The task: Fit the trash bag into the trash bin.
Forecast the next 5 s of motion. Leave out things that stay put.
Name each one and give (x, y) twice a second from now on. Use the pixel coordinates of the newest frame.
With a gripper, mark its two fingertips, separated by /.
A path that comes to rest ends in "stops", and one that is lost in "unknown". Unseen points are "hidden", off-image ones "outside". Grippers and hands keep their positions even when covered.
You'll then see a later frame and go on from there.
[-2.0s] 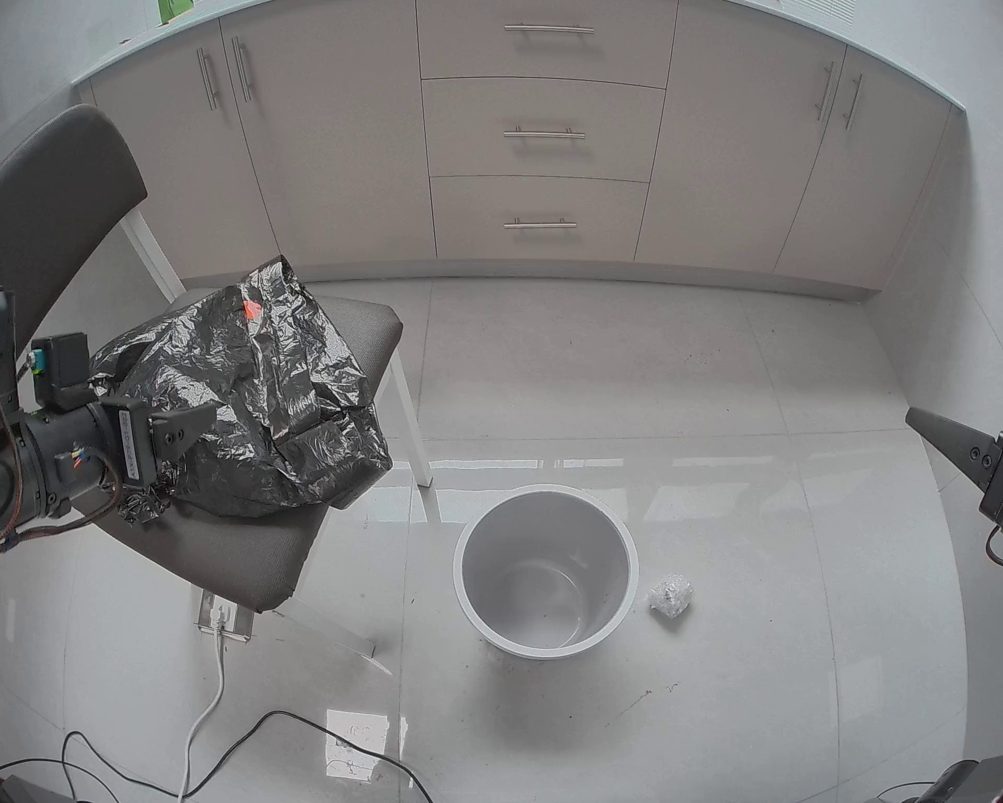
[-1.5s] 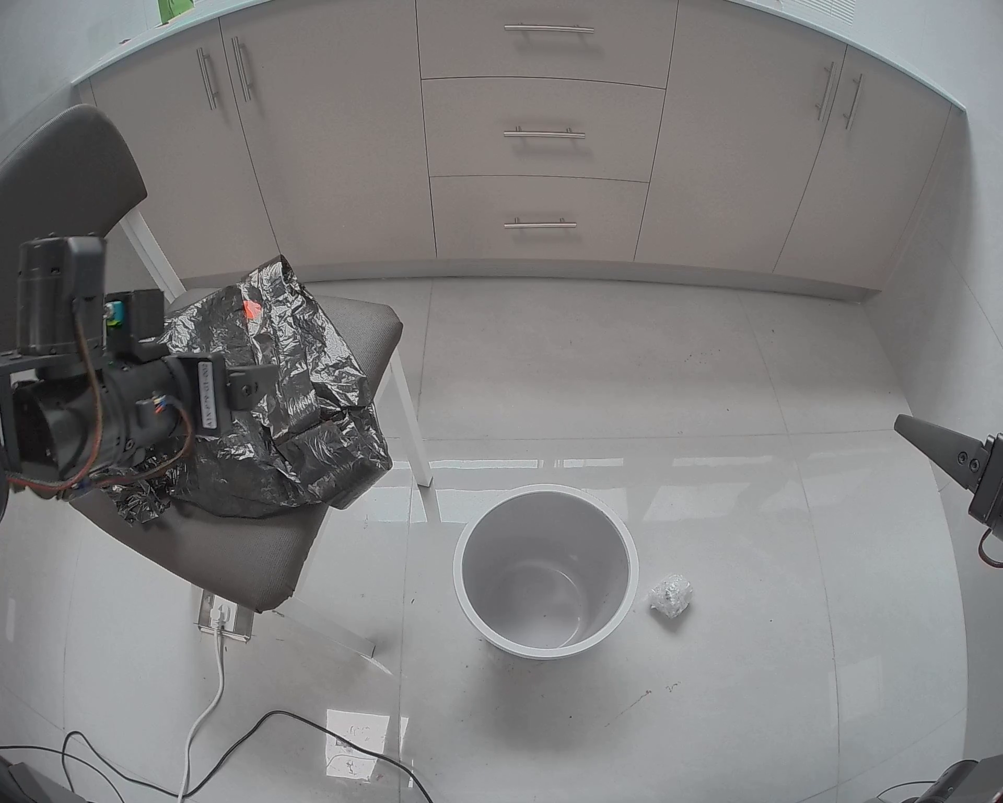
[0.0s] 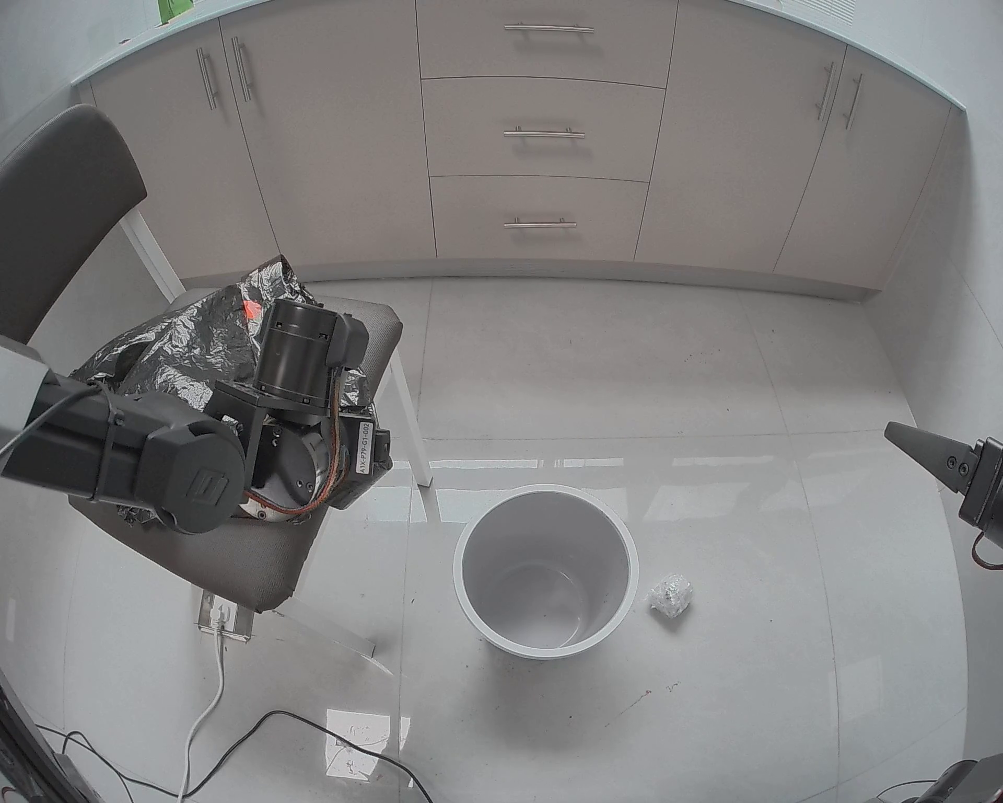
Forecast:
black plastic trash bag: (244, 405) (244, 405) (237, 400) (279, 425) (369, 486) (411, 469) (418, 489) (408, 507) (395, 519) (392, 527) (392, 535)
robot's left gripper: (279, 430)/(373, 440) (280, 437)/(360, 446) (322, 447)/(328, 448) (386, 449)/(392, 451) (446, 429)/(454, 432) (456, 351)/(464, 352) (502, 363)/(510, 363) (495, 363)/(503, 363) (495, 359)/(503, 358) (492, 357)/(499, 357) (479, 372)/(486, 372)
robot's right gripper: (892, 429)/(924, 451) (890, 432)/(923, 454) (889, 434)/(922, 456) (887, 437)/(920, 457) (830, 471)/(868, 479) (681, 521)/(743, 506) (599, 492)/(668, 481) (556, 503)/(626, 492) (532, 534)/(599, 522) (554, 544)/(557, 544) (611, 535)/(614, 535)

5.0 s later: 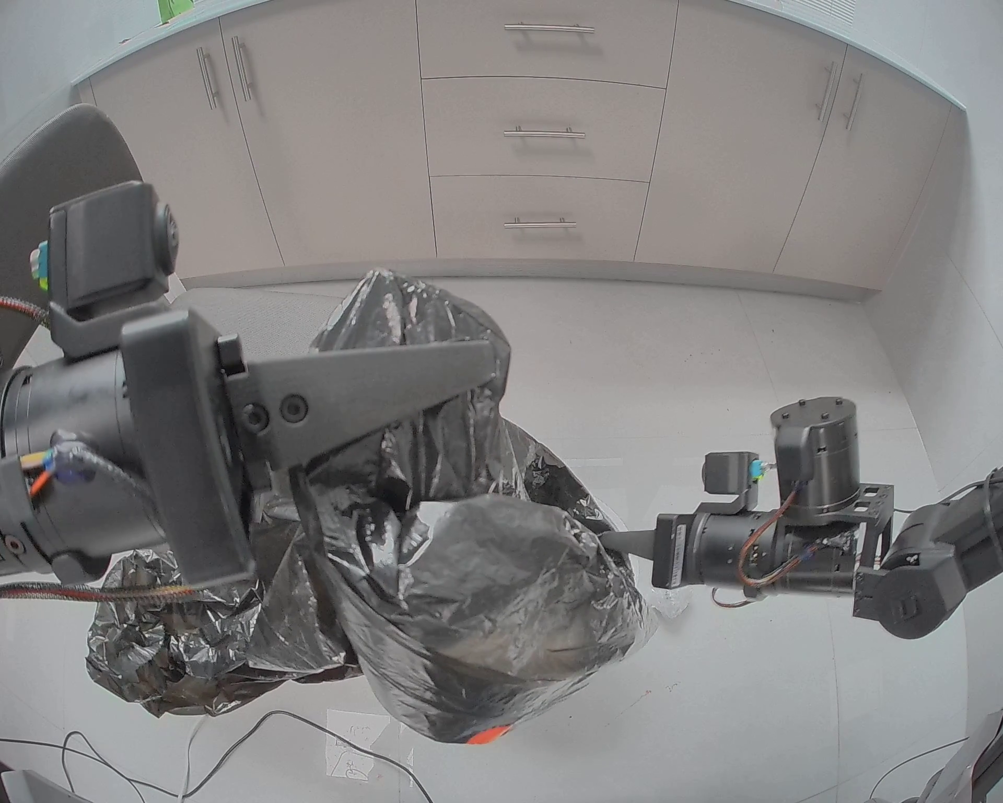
black plastic trash bag: (392, 535) (364, 563) (365, 530) (359, 526) (352, 521) (342, 517) (331, 513) (462, 563) (594, 613) (611, 604) (599, 581)
robot's left gripper: (479, 372)/(486, 372) (463, 435)/(469, 437) (447, 372)/(452, 371) (423, 348)/(426, 346) (420, 346)/(423, 344) (419, 343)/(422, 341) (401, 334)/(404, 331) (418, 412)/(420, 411) (540, 468)/(543, 468) (619, 449)/(623, 448) (618, 444)/(621, 443)
robot's right gripper: (611, 535)/(614, 535) (724, 512)/(727, 512) (620, 503)/(677, 501) (555, 523)/(627, 518) (529, 570)/(599, 568) (521, 574)/(581, 574) (551, 575)/(555, 576) (599, 522)/(601, 523) (718, 555)/(716, 552) (666, 550)/(666, 548) (638, 512)/(639, 510)

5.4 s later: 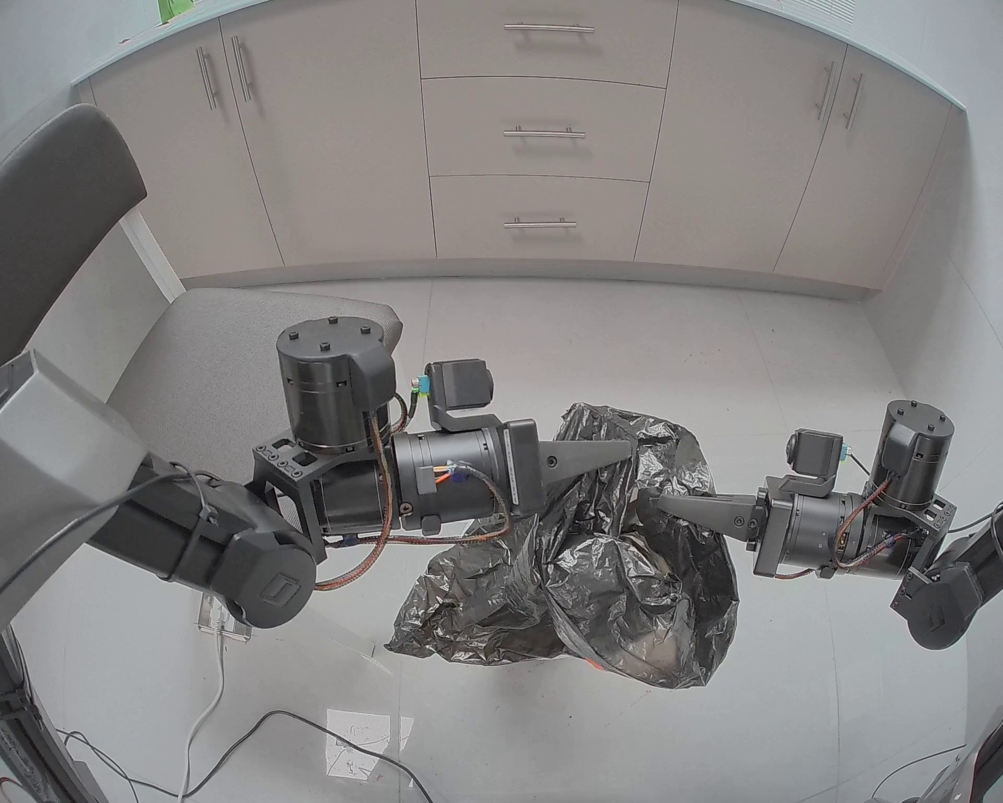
black plastic trash bag: (589, 563) (603, 567) (607, 567) (597, 560) (591, 561) (585, 569) (585, 576) (591, 581) (605, 592) (621, 604) (616, 604)
robot's left gripper: (621, 455)/(625, 455) (644, 464)/(647, 464) (619, 463)/(623, 463) (624, 451)/(628, 451) (623, 448)/(627, 449) (621, 458)/(625, 458) (616, 461)/(620, 461) (631, 468)/(635, 468) (663, 496)/(667, 496) (696, 513)/(700, 514) (688, 516)/(692, 517)
robot's right gripper: (665, 502)/(666, 501) (680, 494)/(681, 493) (676, 493)/(677, 491) (671, 495)/(673, 494) (669, 496)/(671, 495) (665, 503)/(667, 502) (663, 500)/(665, 499) (671, 509)/(674, 508) (676, 508)/(679, 507) (693, 509)/(696, 508) (676, 521)/(679, 520)

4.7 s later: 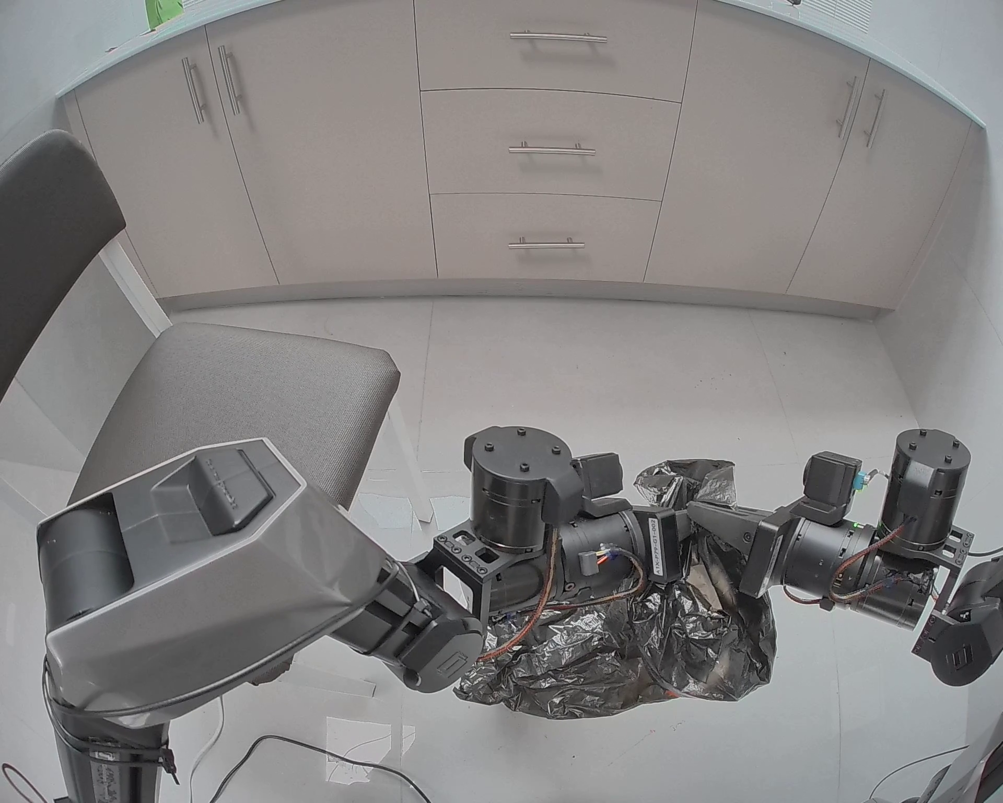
black plastic trash bag: (627, 609) (603, 605) (570, 609) (553, 611) (536, 613) (542, 625) (549, 637) (555, 649) (557, 647) stops
robot's left gripper: (702, 518)/(706, 518) (671, 519)/(675, 519) (627, 526)/(631, 526) (571, 536)/(574, 536) (505, 556)/(508, 557) (487, 585)/(491, 586) (478, 626)/(482, 627) (483, 636)/(486, 638) (477, 640)/(481, 642) stops
robot's right gripper: (694, 508)/(697, 507) (660, 517)/(663, 516) (613, 554)/(616, 552) (571, 589)/(574, 587) (563, 598)/(566, 596) (572, 625)/(575, 624) (602, 664)/(605, 662) (630, 653)/(633, 652) (652, 638)/(656, 637) (660, 633)/(663, 632) (635, 646)/(697, 626)

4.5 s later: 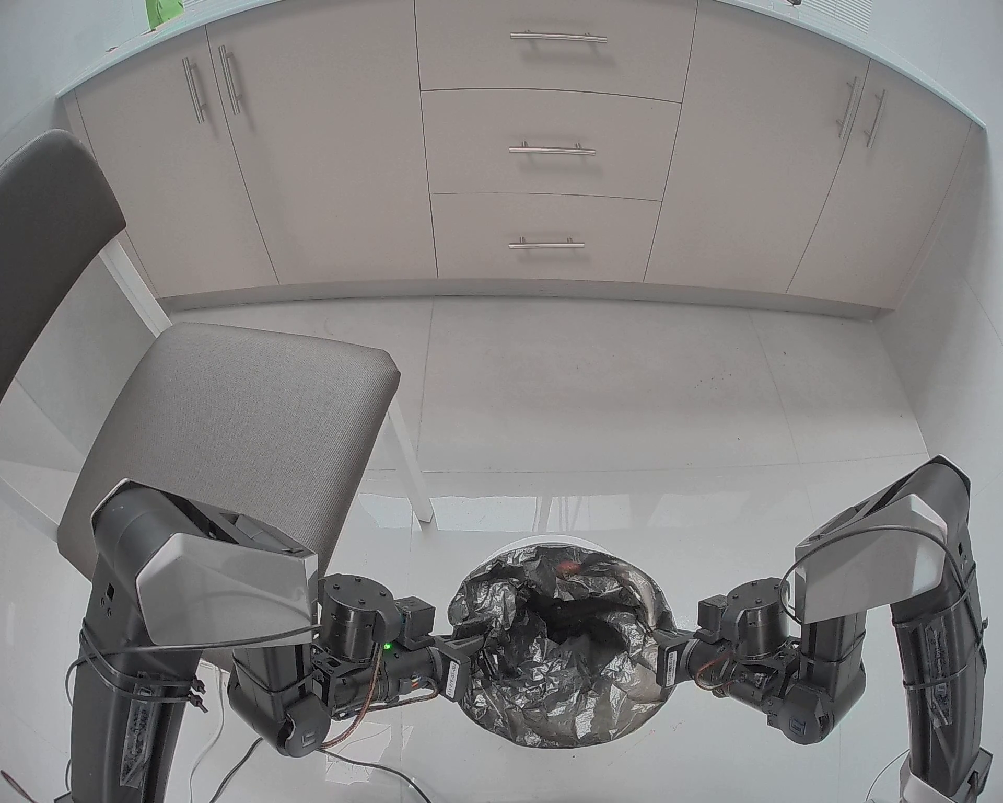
black plastic trash bag: (559, 645) (556, 640) (553, 636) (552, 633) (552, 630) stops
robot's left gripper: (476, 642)/(480, 644) (480, 644)/(483, 646) (475, 625)/(479, 626) (472, 611)/(476, 613) (480, 612)/(484, 613) (478, 602)/(482, 604) (467, 612)/(470, 614) (468, 606)/(472, 608) (466, 604)/(470, 605) (473, 586)/(477, 587) (469, 594)/(473, 595)
robot's right gripper: (660, 633)/(663, 632) (635, 646)/(697, 626) (619, 601)/(685, 579) (580, 565)/(645, 540) (568, 550)/(633, 526) (569, 552)/(634, 528) stops

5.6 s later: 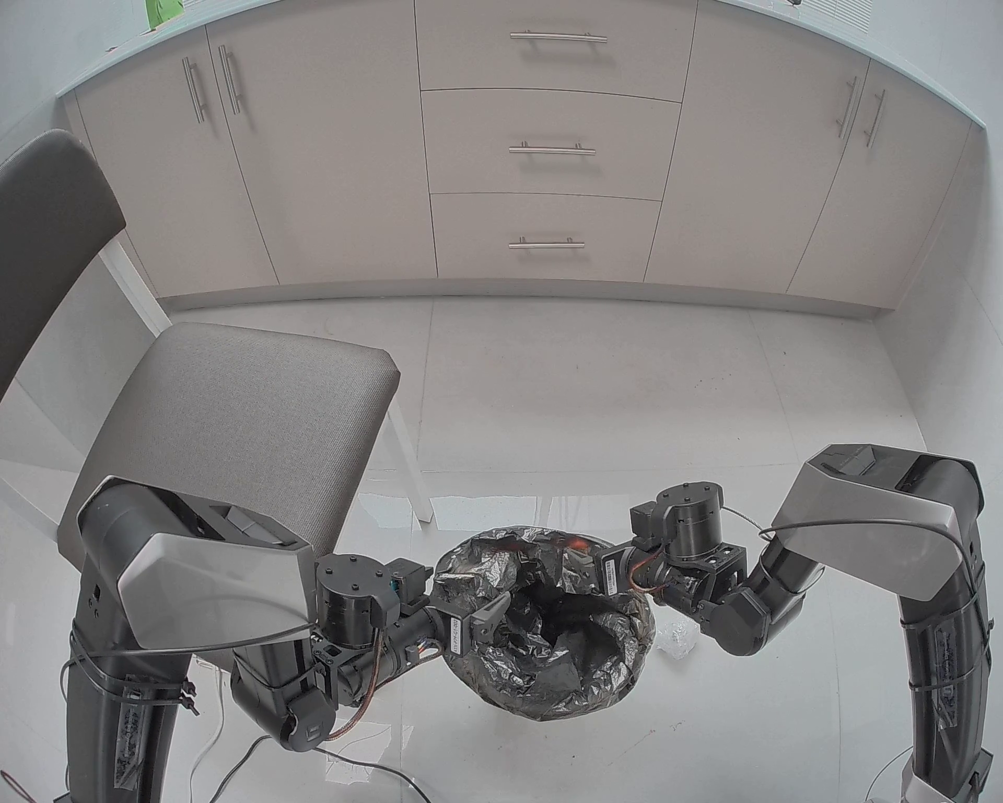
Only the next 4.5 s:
black plastic trash bag: (544, 621) (539, 605) (535, 588) (533, 581) (533, 581) (533, 583) (534, 585) (537, 588) stops
robot's left gripper: (431, 576)/(504, 600) (425, 576)/(498, 603) (419, 563)/(492, 588) (401, 530)/(477, 549) (388, 522)/(461, 540) (378, 505)/(450, 520) (379, 502)/(446, 519) (381, 523)/(447, 544) (393, 509)/(461, 526) (412, 515)/(486, 532)
robot's right gripper: (576, 551)/(642, 528) (576, 548)/(642, 525) (576, 549)/(642, 526) (575, 545)/(642, 522) (575, 544)/(642, 522) (575, 544)/(642, 522) (575, 542)/(642, 520) (576, 536)/(643, 515) (579, 519)/(646, 501) (579, 530)/(644, 511)

